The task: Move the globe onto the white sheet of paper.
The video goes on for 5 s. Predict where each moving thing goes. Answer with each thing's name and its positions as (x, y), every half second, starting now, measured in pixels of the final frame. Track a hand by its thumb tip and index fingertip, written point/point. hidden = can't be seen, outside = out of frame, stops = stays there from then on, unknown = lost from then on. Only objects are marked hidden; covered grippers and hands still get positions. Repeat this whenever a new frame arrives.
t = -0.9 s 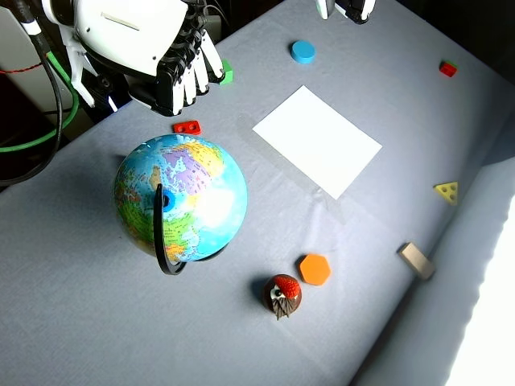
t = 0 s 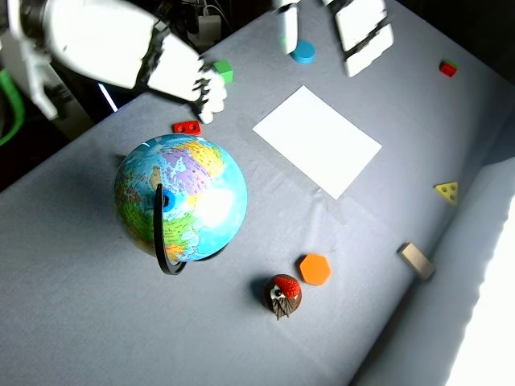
blue globe on black stand: (180, 201) (180, 201) (180, 201) (180, 201) (180, 201) (184, 199) (208, 188) (253, 169) (292, 149) (310, 121) (328, 93)
left robot hand: (190, 66)/(221, 83) (135, 101)/(165, 115) (101, 133)/(143, 143) (92, 161)/(148, 182) (96, 188)/(160, 219) (117, 207)/(181, 234) (135, 200)/(199, 223) (172, 181)/(232, 205) (207, 160)/(263, 186) (233, 137)/(283, 161) (260, 114)/(302, 135)
right robot hand: (290, 51)/(351, 75) (234, 79)/(295, 109) (244, 80)/(298, 100) (241, 78)/(297, 99) (240, 77)/(296, 98) (241, 77)/(295, 98) (240, 77)/(295, 99) (238, 77)/(293, 97) (236, 77)/(291, 97) (234, 80)/(289, 102) (232, 83)/(288, 107)

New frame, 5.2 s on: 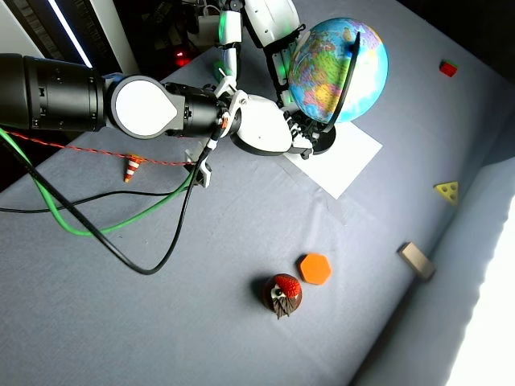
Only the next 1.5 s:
left robot hand: (271, 105)/(310, 125) (259, 112)/(302, 135) (233, 120)/(280, 155) (211, 123)/(256, 172)
right robot hand: (231, 84)/(287, 109) (224, 79)/(279, 104) (201, 72)/(257, 100) (175, 67)/(234, 100)

